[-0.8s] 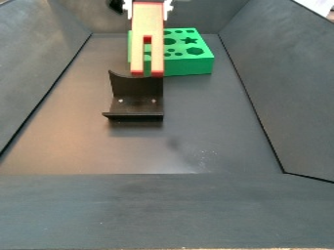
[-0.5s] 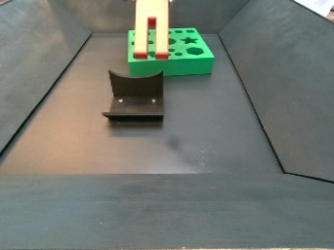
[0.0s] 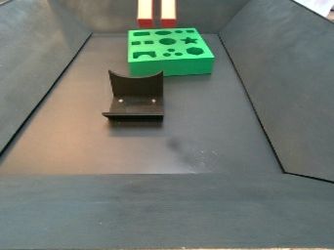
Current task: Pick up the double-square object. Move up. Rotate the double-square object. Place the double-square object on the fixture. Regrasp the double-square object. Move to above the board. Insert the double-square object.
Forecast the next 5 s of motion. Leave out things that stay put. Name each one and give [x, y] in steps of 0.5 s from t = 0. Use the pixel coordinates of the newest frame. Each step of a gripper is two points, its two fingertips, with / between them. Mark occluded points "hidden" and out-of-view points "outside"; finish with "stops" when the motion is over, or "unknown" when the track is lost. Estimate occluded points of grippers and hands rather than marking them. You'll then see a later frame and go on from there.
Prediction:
red double-square peg: [157, 1] hidden hidden hidden hidden hidden [153, 0] [145, 0] [136, 3] [138, 16] [141, 19]
gripper: outside outside outside outside outside outside outside outside outside outside outside/[148, 0]

